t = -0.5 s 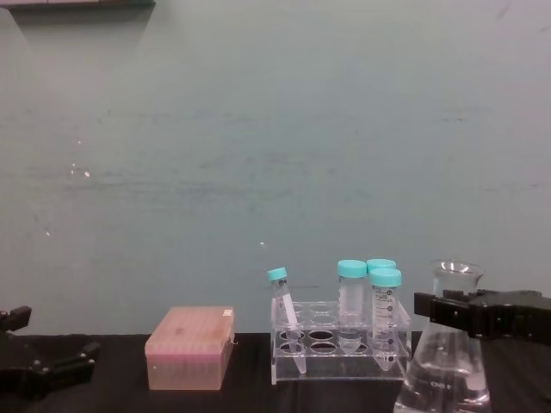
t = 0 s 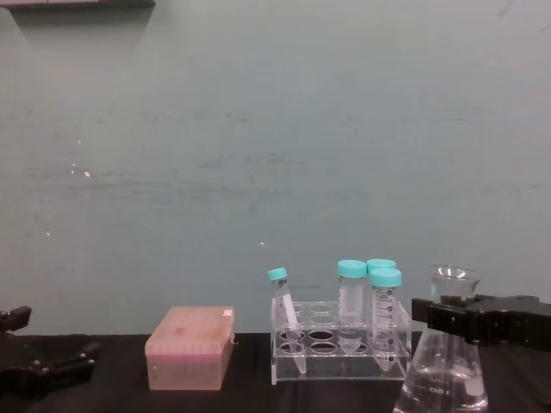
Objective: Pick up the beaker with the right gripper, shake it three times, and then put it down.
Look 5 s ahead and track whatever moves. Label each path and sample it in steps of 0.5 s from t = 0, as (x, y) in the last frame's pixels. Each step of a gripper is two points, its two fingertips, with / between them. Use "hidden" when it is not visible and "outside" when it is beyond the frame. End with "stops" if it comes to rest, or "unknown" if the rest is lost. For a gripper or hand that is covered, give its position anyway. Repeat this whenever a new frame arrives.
robot's right gripper: (416, 324)/(439, 317) (413, 325)/(437, 319) (409, 328)/(433, 322) (410, 331)/(433, 324) (411, 332)/(434, 325) (409, 329)/(433, 323) (408, 332)/(431, 325) (409, 334)/(432, 327) (409, 334)/(432, 327) (400, 336)/(439, 324) (396, 338)/(447, 322)

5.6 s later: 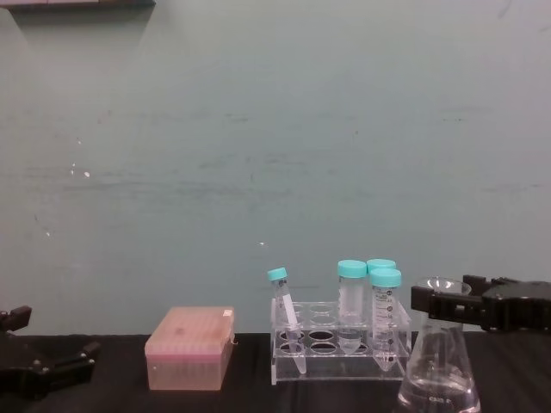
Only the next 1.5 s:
robot's right gripper: (413, 314)/(462, 300) (462, 264)/(518, 254) (529, 300)/outside (527, 294)/outside

